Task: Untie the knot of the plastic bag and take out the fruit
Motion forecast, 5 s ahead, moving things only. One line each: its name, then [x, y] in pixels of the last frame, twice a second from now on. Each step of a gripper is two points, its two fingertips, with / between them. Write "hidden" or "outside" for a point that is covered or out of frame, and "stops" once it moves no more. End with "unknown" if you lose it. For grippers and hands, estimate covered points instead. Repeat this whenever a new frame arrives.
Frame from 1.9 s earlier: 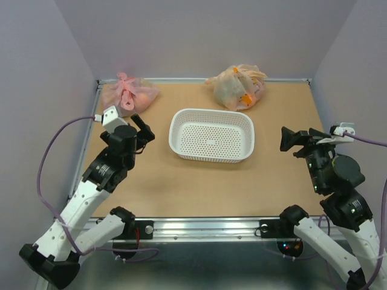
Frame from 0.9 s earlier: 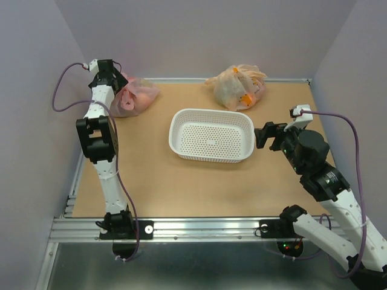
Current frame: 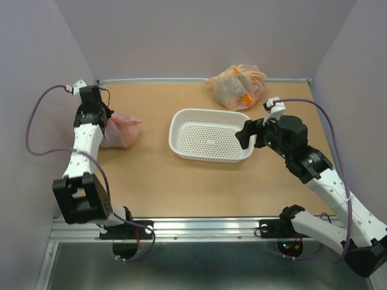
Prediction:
pink plastic bag: [119, 130] [132, 160] [143, 178] [142, 178] [140, 176] [145, 176] [149, 174] [149, 169] [138, 167] [144, 169] [151, 170]
orange-red peach: hidden hidden [154, 190] [154, 190] hidden hidden hidden [169, 186] hidden hidden [161, 192]
robot's left gripper: [104, 114]/[104, 114] [124, 146]/[124, 146] [116, 158]/[131, 148] [118, 166]/[133, 155] [122, 166]/[136, 155] [133, 169]/[142, 162] [138, 164]/[138, 164] [116, 139]/[116, 139] [122, 138]/[122, 138] [122, 138]/[122, 138] [115, 136]/[115, 136]
robot's right gripper: [236, 133]/[255, 126] [199, 151]/[214, 139] [172, 154]/[186, 144] [150, 183]/[160, 170] [157, 169]/[157, 169] [164, 168]/[164, 168] [169, 171]/[169, 171] [186, 184]/[194, 178] [151, 168]/[162, 151] [153, 165]/[153, 164] [183, 174]/[183, 174]

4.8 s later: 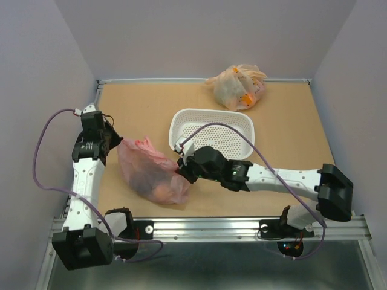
pink plastic bag: [152, 172] [148, 168] [153, 164] [161, 165] [162, 165] [166, 167] [167, 168] [155, 160] [156, 160] [154, 162] [152, 162]
orange-red peach: [162, 193] [159, 189] [162, 188] [162, 188] [162, 188] [165, 189] [166, 190] hidden [147, 174] hidden [147, 176]
bunch of red grapes: hidden hidden hidden hidden hidden hidden [166, 158] hidden [155, 162] hidden [152, 162]
robot's left gripper: [116, 137]/[116, 137] [114, 130]/[115, 129] [96, 130]/[113, 117] [142, 156]/[157, 145] [142, 148]/[157, 134] [156, 155]/[169, 143] [162, 153]/[163, 152] [119, 130]/[119, 130] [127, 139]/[127, 139] [127, 143]/[127, 143] [129, 152]/[129, 152]
robot's right gripper: [177, 170]/[177, 169] [180, 178]/[180, 178] [170, 181]/[181, 164] [170, 154]/[177, 147] [179, 150]/[179, 150] [179, 156]/[179, 156] [177, 158]/[177, 158] [186, 183]/[188, 181] [169, 175]/[180, 159] [152, 178]/[159, 168] [156, 217]/[162, 200]

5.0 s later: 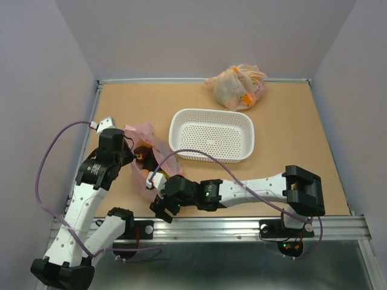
pink plastic bag: [152, 162] [155, 166] [158, 167] [159, 169] [154, 172] [155, 172] [156, 172] [157, 172] [158, 171] stops
green apple: [162, 177] hidden [166, 179] [171, 179] [166, 182] hidden [164, 181] [162, 180] [158, 171] [162, 149] [204, 125]
orange-red peach: [147, 176] [145, 177] [150, 181] [153, 183] [152, 184] stops
dark red apple: [141, 155] [141, 156] [140, 161] [141, 168] [141, 166] [142, 166] [142, 167] [141, 166] stops
yellow pear: [145, 145] hidden [141, 146] [140, 153] stops
robot's left gripper: [129, 152]/[129, 152] [128, 153]/[128, 153] [130, 159]/[130, 159] [134, 168]/[134, 168] [134, 170]/[134, 170] [136, 171]/[136, 171] [136, 171]/[136, 171] [136, 171]/[136, 171] [133, 170]/[133, 170] [131, 168]/[131, 168] [130, 167]/[130, 167]
robot's right gripper: [156, 217]/[162, 200] [151, 177]/[161, 161] [166, 155]/[177, 147] [149, 162]/[160, 151] [171, 199]/[178, 187] [167, 185]/[175, 176] [166, 179]/[175, 170] [163, 179]/[169, 172] [158, 173]/[163, 166] [167, 151]/[174, 143] [206, 125]/[214, 123]

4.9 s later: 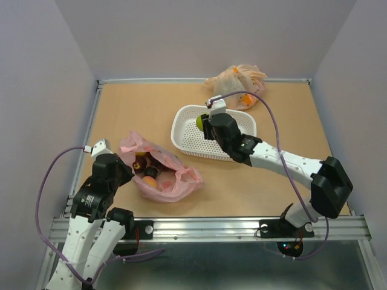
green apple: [204, 123] [206, 135] [206, 134] [206, 134] [206, 134] [206, 134] [206, 134] hidden hidden hidden [210, 128]
orange-red peach: [149, 183] [149, 183] [149, 183] [149, 184] [151, 186] [152, 184] [162, 165] [189, 131] [191, 140] stops
robot's left gripper: [130, 167]/[130, 167] [129, 167]/[129, 167] [129, 167]/[129, 167] [132, 171]/[132, 171] [131, 175]/[131, 175] [130, 175]/[130, 175] [127, 169]/[127, 169] stops
robot's right gripper: [204, 124]/[212, 121] [198, 132]/[217, 126] [167, 157]/[179, 141] [149, 182]/[158, 170] [141, 190]/[154, 180] [142, 190]/[152, 181] [157, 176]/[168, 164] [188, 131]/[204, 125] [182, 137]/[201, 128] [150, 165]/[160, 149] [158, 181]/[163, 172]

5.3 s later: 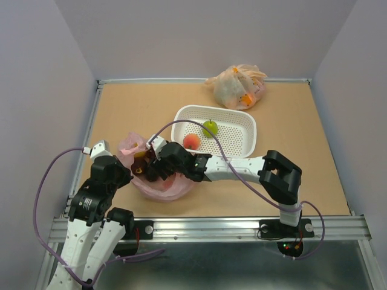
green apple: [210, 128] [210, 128] [210, 128] [210, 128] [210, 128] [210, 128] hidden hidden [222, 124] stops
bunch of red grapes: [152, 161] [150, 165] [151, 168] [156, 169] [164, 152] [190, 114] [199, 126] [202, 134] [204, 132] stops
small dark round fruit: [151, 175] [150, 177] [149, 181] [148, 184] [148, 185] [148, 185] [148, 185] [148, 185] [148, 185] [149, 185] hidden
robot's right gripper: [156, 168]/[166, 156] [160, 170]/[167, 160] [157, 166]/[157, 166] [153, 169]/[153, 169] [164, 147]/[164, 147] [195, 100]/[195, 100] [199, 123]/[209, 116] [187, 130]/[202, 115] [157, 169]/[163, 157] [145, 177]/[155, 166] [128, 177]/[138, 166]

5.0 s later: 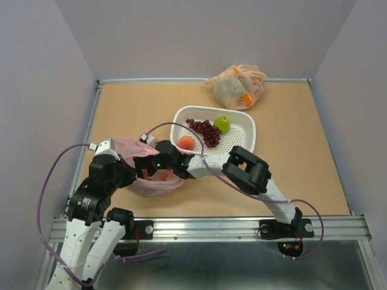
pink plastic bag: [151, 167] [150, 171] [149, 171] [150, 171] [153, 171] [155, 170] [155, 170] [154, 170] [149, 171] [146, 173] [146, 174]
dark red apple: [140, 169] [140, 173] [145, 171] [157, 163] [180, 140] [205, 127] [202, 143] stops
robot's left gripper: [136, 169]/[136, 169] [135, 171]/[135, 171] [126, 170]/[126, 170] stops
robot's right gripper: [127, 178]/[137, 168] [126, 189]/[135, 179] [136, 182]/[145, 169] [151, 173]/[162, 159] [165, 143]/[182, 132] [200, 130]/[218, 125] [195, 131]/[215, 125] [157, 138]/[172, 124] [144, 188]/[152, 174] [142, 202]/[150, 185] [137, 203]/[143, 188]

